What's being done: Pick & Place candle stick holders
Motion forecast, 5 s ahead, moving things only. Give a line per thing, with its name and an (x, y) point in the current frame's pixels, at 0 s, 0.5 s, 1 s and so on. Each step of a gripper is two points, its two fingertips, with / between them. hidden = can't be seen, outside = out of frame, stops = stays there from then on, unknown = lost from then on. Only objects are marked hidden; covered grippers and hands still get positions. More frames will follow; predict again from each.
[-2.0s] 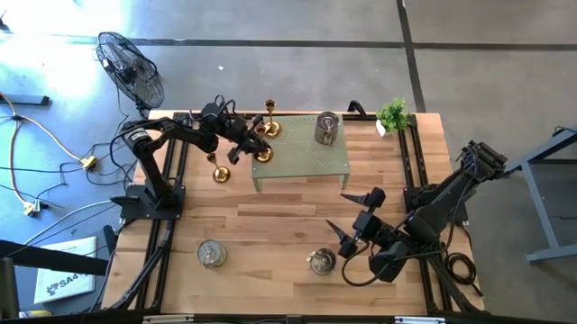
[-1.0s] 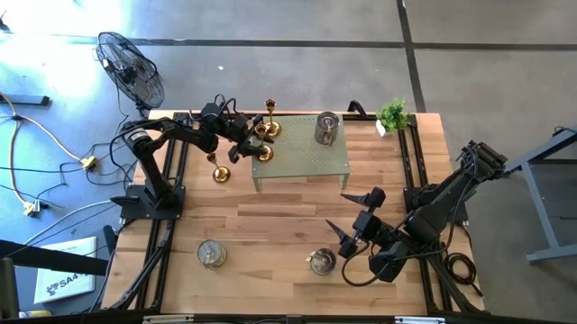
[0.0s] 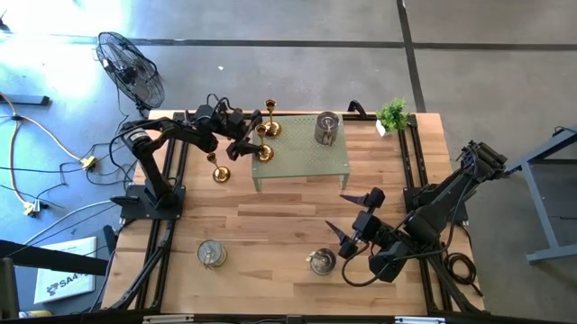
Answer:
robot's left gripper: (274, 136)/(265, 150) (276, 133)/(265, 147) (277, 129)/(266, 143) (277, 127)/(265, 140) (269, 123)/(256, 139) (254, 122)/(239, 139) (230, 136)/(212, 153) (215, 144)/(197, 164) (220, 139)/(201, 163) (212, 147)/(189, 173) (181, 169)/(159, 197)

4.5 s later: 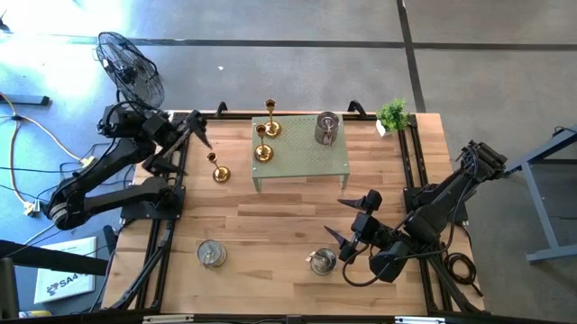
robot's left gripper: (212, 147)/(189, 173) (181, 169)/(159, 197) (199, 160)/(189, 187) (193, 169)/(183, 195) (191, 172)/(181, 197) (189, 175)/(184, 198) (190, 174)/(183, 198) (192, 178)/(182, 203) (186, 203)/(165, 225) (190, 206)/(165, 227) (214, 191)/(198, 213)
robot's right gripper: (325, 226)/(338, 201) (325, 226)/(338, 201) (325, 225)/(338, 200) (325, 224)/(338, 199) (307, 236)/(317, 209) (308, 228)/(321, 201) (308, 227)/(320, 200) (303, 218)/(318, 193) (292, 207)/(306, 183) (289, 210)/(302, 185) (290, 220)/(299, 192)

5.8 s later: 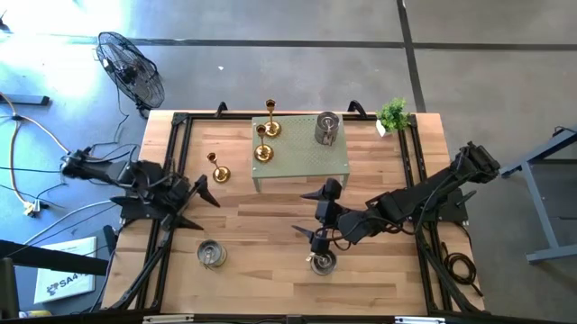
robot's left gripper: (221, 207)/(205, 229) (219, 216)/(206, 237) (215, 237)/(201, 259) (213, 240)/(200, 263) (215, 240)/(202, 263) (217, 241)/(205, 263) (219, 242)/(207, 263) (224, 248)/(211, 269) (226, 251)/(213, 272) stops
robot's right gripper: (293, 226)/(301, 198) (296, 234)/(303, 204) (298, 234)/(305, 205) (299, 237)/(306, 208) (300, 240)/(308, 211) (301, 242)/(308, 213) (300, 244)/(307, 216) stops

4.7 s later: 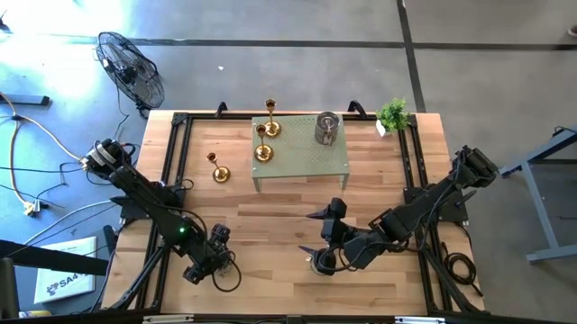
glass candle jar with tag: (217, 257) (224, 260) (231, 263) (236, 266) (245, 265) (253, 255) (265, 240) (276, 231) (283, 224) (287, 217) (288, 216)
robot's left gripper: (226, 251)/(213, 272) (232, 254)/(219, 276) (238, 252)/(225, 274) (240, 259)/(229, 279) (247, 253)/(237, 274) (255, 246)/(243, 269) (269, 225)/(259, 249) (280, 216)/(269, 240) (288, 209)/(277, 233) (293, 203)/(282, 226) (294, 201)/(282, 227)
robot's right gripper: (299, 246)/(306, 217) (299, 246)/(306, 217) (299, 246)/(306, 217) (299, 245)/(307, 217) (299, 246)/(306, 217) (300, 255)/(304, 226) (290, 253)/(293, 223) (288, 246)/(294, 217) (284, 241)/(288, 212) (281, 231)/(286, 204) (283, 227)/(288, 202)

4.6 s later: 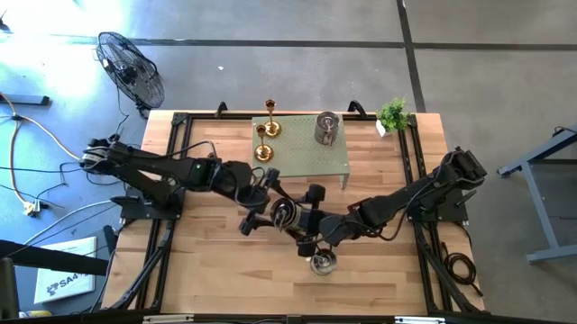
glass candle jar with tag: (288, 215) (288, 216) (288, 215) (291, 211) (320, 199) (369, 172) (395, 151) (382, 157) (361, 160) (346, 157) (341, 155)
robot's left gripper: (294, 202)/(282, 225) (295, 200)/(282, 227) (290, 202)/(276, 228) (284, 198)/(271, 224) (253, 195)/(236, 221) (247, 204)/(228, 227) (245, 187)/(233, 213) (241, 185)/(229, 210) (242, 186)/(229, 211) (238, 196)/(221, 219) (243, 197)/(227, 220)
robot's right gripper: (282, 228)/(287, 203) (284, 227)/(289, 202) (284, 227)/(289, 202) (285, 222)/(292, 198) (309, 206)/(321, 184) (356, 180)/(371, 157) (376, 158)/(393, 139) (365, 160)/(385, 146) (347, 163)/(365, 151) (329, 165)/(343, 149) (328, 162)/(341, 146)

